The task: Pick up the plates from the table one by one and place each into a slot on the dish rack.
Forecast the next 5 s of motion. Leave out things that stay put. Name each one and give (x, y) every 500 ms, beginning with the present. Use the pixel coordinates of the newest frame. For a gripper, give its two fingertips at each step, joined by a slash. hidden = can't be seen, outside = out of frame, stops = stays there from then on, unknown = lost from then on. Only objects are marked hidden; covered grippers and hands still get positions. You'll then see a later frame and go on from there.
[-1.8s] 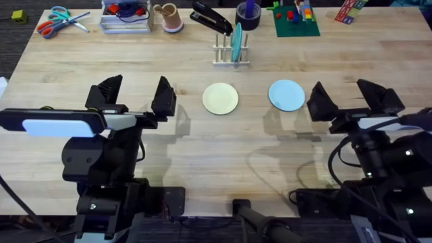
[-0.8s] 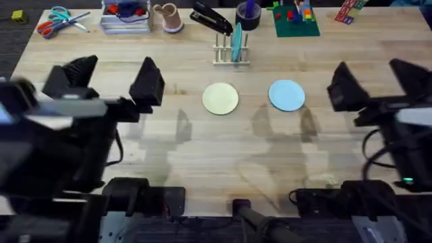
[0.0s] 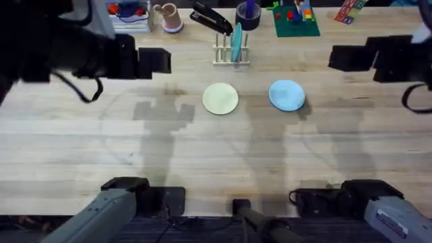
robot's left gripper: (119, 65)/(159, 65) (131, 67)/(163, 67) (178, 55)/(178, 55) (204, 78)/(204, 78) (208, 87)/(208, 87) (211, 94)/(211, 94) stops
robot's right gripper: (337, 55)/(380, 54) (328, 59)/(369, 58) (328, 59)/(369, 58) (329, 59)/(369, 58) (328, 59)/(369, 58) (328, 59)/(369, 58) (328, 58)/(369, 58) (295, 68)/(323, 77) (246, 73)/(270, 80) (224, 83)/(246, 91) (219, 87)/(241, 96)

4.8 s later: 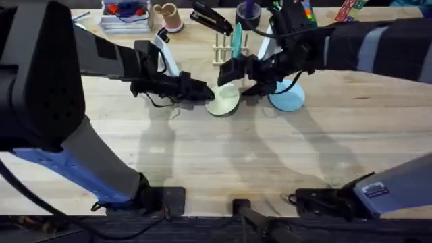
cream plate: (222, 99) (221, 98) (228, 88) (248, 66) (269, 44) (290, 20) (289, 1) (268, 0) (264, 0) (260, 2) (244, 11)
robot's left gripper: (213, 95)/(213, 95) (213, 95)/(213, 95) (212, 95)/(212, 95) (205, 91)/(205, 91) (180, 72)/(180, 72) (147, 56)/(182, 60) stops
robot's right gripper: (221, 84)/(243, 93) (223, 90)/(234, 95) (229, 92)/(229, 92) (239, 86)/(239, 86) (270, 53)/(270, 53) (303, 7)/(303, 7) outside outside outside outside outside

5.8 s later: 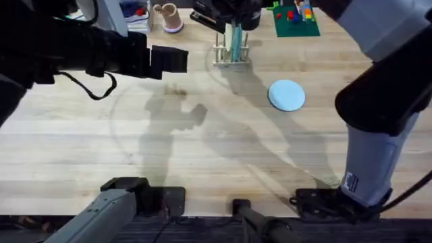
cream plate: (229, 32) (232, 35) (231, 38) (230, 42) stops
robot's left gripper: (145, 56)/(180, 60) (145, 56)/(180, 60) (145, 56)/(180, 60) (145, 56)/(180, 60) (145, 56)/(180, 60) (145, 56)/(180, 60) (145, 57)/(180, 61) (146, 60)/(180, 64) (146, 60)/(181, 64) (148, 60)/(182, 64) (174, 63)/(182, 64)
robot's right gripper: (234, 19)/(234, 19) (237, 23)/(237, 23) (236, 25)/(236, 25) (235, 27)/(236, 27) (232, 27)/(240, 27) outside outside outside (323, 31)/(375, 30) (330, 75)/(376, 82) (338, 74)/(383, 82)

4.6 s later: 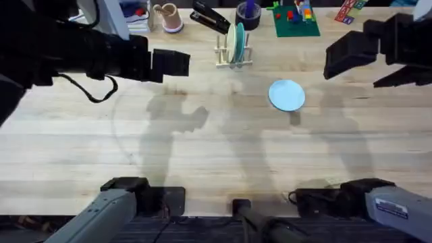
robot's left gripper: (149, 61)/(183, 64) (184, 65)/(184, 65) (231, 57)/(231, 57) (284, 67)/(284, 67) (286, 83)/(286, 83) (287, 84)/(287, 84) (283, 90)/(284, 90) (281, 94)/(281, 94) (278, 97)/(278, 97) stops
robot's right gripper: (331, 75)/(377, 82) (341, 73)/(386, 81) (345, 71)/(390, 81) (345, 71)/(390, 81) (345, 71)/(390, 81) (345, 71)/(390, 81) (345, 71)/(390, 81) (345, 71)/(390, 81) (345, 72)/(390, 81) (344, 72)/(387, 81) (332, 72)/(362, 86)

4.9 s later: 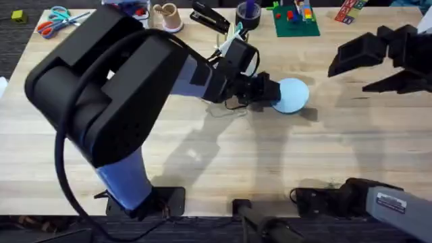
light blue plate: (290, 95) (290, 95) (290, 95) (289, 95) (289, 97) (288, 98) (303, 80) (313, 52) (304, 29) (288, 18) (274, 15)
robot's left gripper: (278, 97)/(278, 97) (278, 97)/(278, 97) (278, 97)/(278, 97) (278, 97)/(278, 97) (277, 97)/(277, 97) (279, 97)/(279, 97) (273, 92)/(273, 92) (240, 80)/(240, 80) (186, 71)/(211, 77) (163, 46)/(205, 62) (162, 44)/(204, 62)
robot's right gripper: (333, 74)/(365, 87) (321, 75)/(343, 89) (302, 86)/(316, 99) (288, 89)/(302, 99) (295, 92)/(296, 92) (296, 96)/(296, 96) (310, 83)/(310, 83) (327, 52)/(327, 52) (313, 27)/(313, 27) (297, 15)/(298, 15) (283, 7)/(283, 7)

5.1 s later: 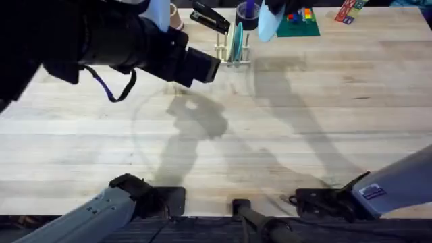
light blue plate: (272, 15) (266, 17) (260, 19) (255, 22) (250, 28) (247, 36) (246, 40) stops
robot's right gripper: (281, 9)/(281, 9) (277, 13)/(277, 13) (270, 10)/(270, 10) (261, 14)/(261, 14) (254, 24)/(254, 24) (251, 32)/(251, 32) (251, 33)/(251, 33) (249, 34)/(254, 34) (249, 13)/(274, 12) (247, 4)/outside (240, 8)/outside

